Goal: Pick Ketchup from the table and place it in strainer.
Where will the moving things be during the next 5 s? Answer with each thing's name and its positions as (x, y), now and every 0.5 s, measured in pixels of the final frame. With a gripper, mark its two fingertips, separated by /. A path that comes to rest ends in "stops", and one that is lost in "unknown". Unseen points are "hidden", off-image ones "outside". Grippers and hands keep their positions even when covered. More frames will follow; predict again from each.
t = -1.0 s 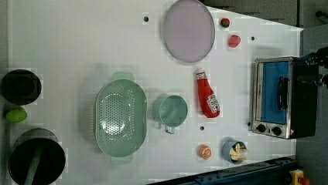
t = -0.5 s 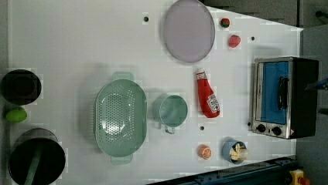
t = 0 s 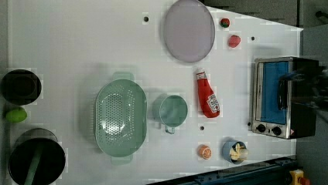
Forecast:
red ketchup bottle: (207, 95) (207, 95) (207, 95) (207, 95) (207, 95) (207, 91) (224, 94) (248, 78) (192, 102) (147, 115) (123, 122)
black robot gripper: (280, 78)/(292, 102) (253, 89)/(265, 103) (225, 100)/(239, 103) (208, 103)/(223, 104) (200, 105)/(216, 105) (199, 101)/(214, 101) (217, 104)/(232, 103) (238, 92)/(256, 92) (181, 117)/(200, 118) (135, 129)/(155, 131) (111, 131)/(132, 132)

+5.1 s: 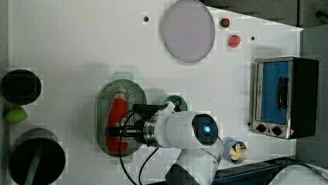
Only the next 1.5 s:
black robot gripper: (106, 132)/(126, 132) (131, 115)/(154, 119) (204, 98)/(226, 116) (267, 81)/(280, 105)

